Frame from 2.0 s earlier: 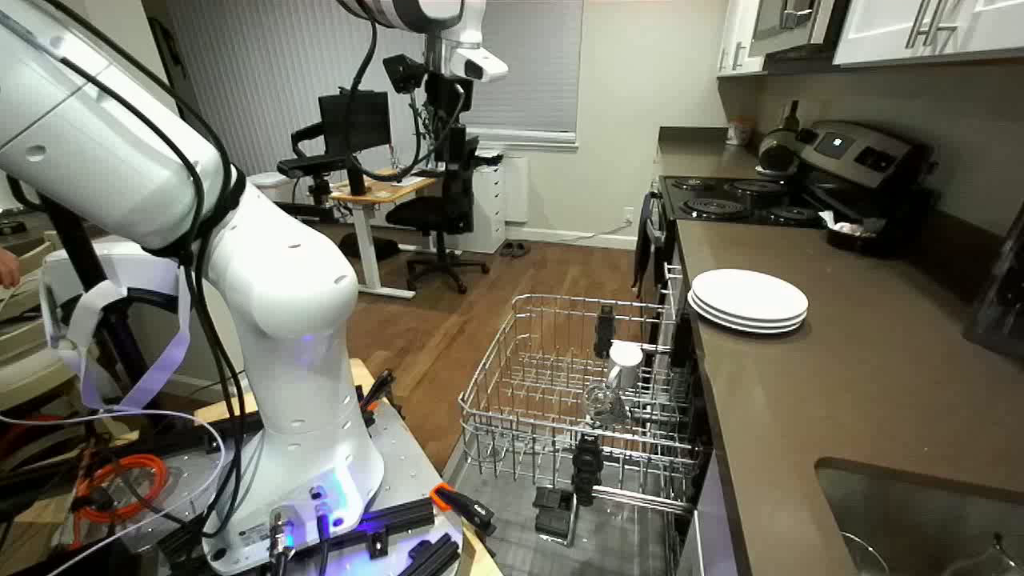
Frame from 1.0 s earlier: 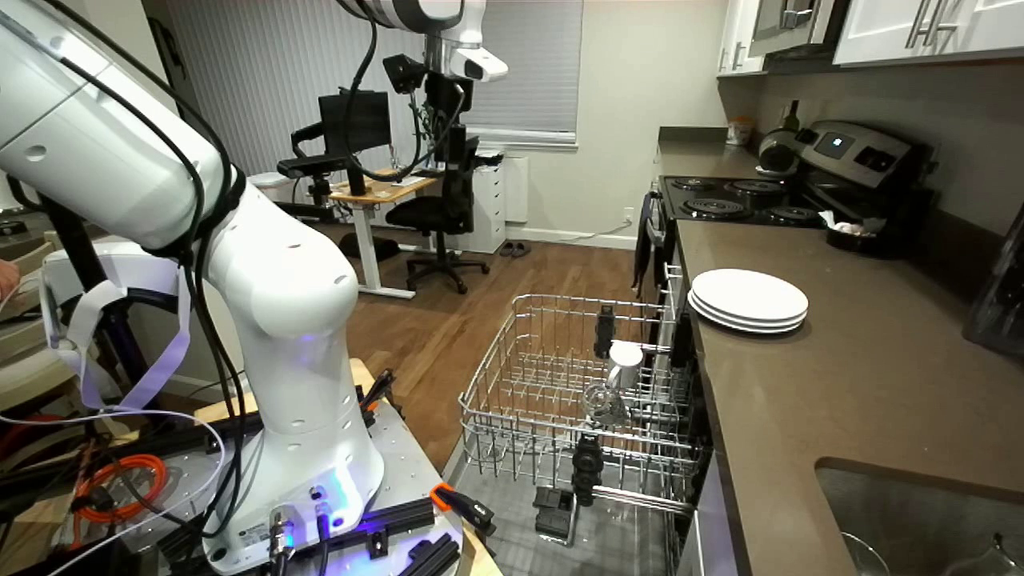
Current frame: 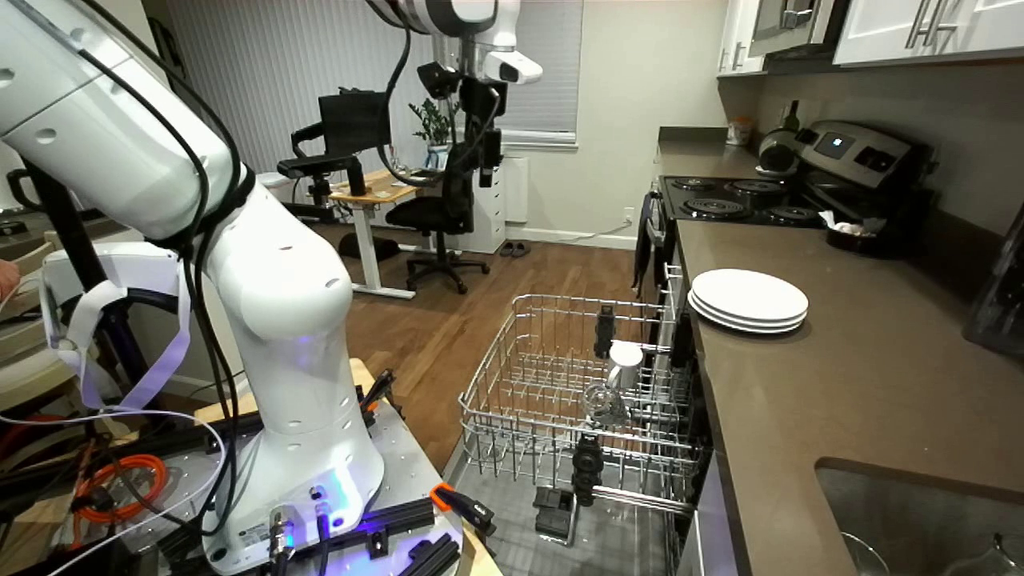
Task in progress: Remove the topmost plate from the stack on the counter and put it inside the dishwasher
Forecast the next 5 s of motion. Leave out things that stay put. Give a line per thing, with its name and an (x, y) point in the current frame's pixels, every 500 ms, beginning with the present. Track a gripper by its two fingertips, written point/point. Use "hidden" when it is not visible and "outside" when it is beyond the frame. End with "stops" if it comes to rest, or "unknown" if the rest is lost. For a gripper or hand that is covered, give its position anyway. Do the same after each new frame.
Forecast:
gripper: (486, 187)/(475, 170) (581, 206)/(562, 191) (648, 239)/(622, 229) (689, 249)/(658, 245) (706, 260)/(672, 262) (722, 263)/(688, 268) (724, 262)/(690, 267) (720, 254)/(686, 263) (727, 254)/(697, 272) (725, 258)/(697, 278) (713, 269)/(699, 278)

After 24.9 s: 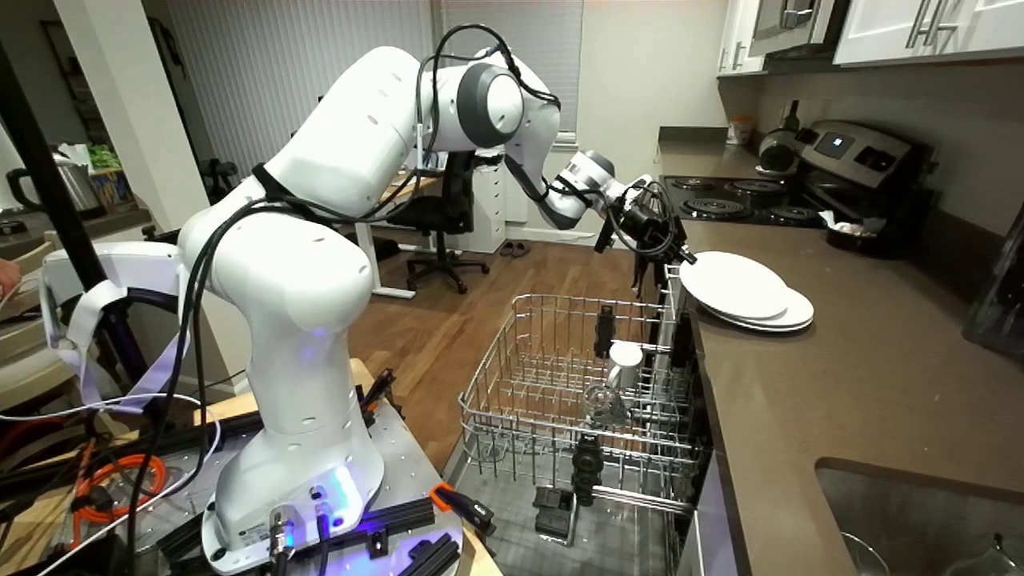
white plate: (734, 285) (741, 282) (742, 280) (736, 271) (718, 259) (693, 253) (667, 254) (643, 252) (618, 250) (601, 259) (588, 275)
gripper: (696, 262)/(694, 264) (701, 260)/(699, 263) (704, 259)/(703, 262) (696, 252)/(695, 255) (679, 243)/(677, 245) (652, 241)/(652, 243) (629, 241)/(628, 243) (602, 241)/(601, 243) (576, 236)/(575, 238) (566, 239)/(565, 241) (559, 248)/(558, 249)

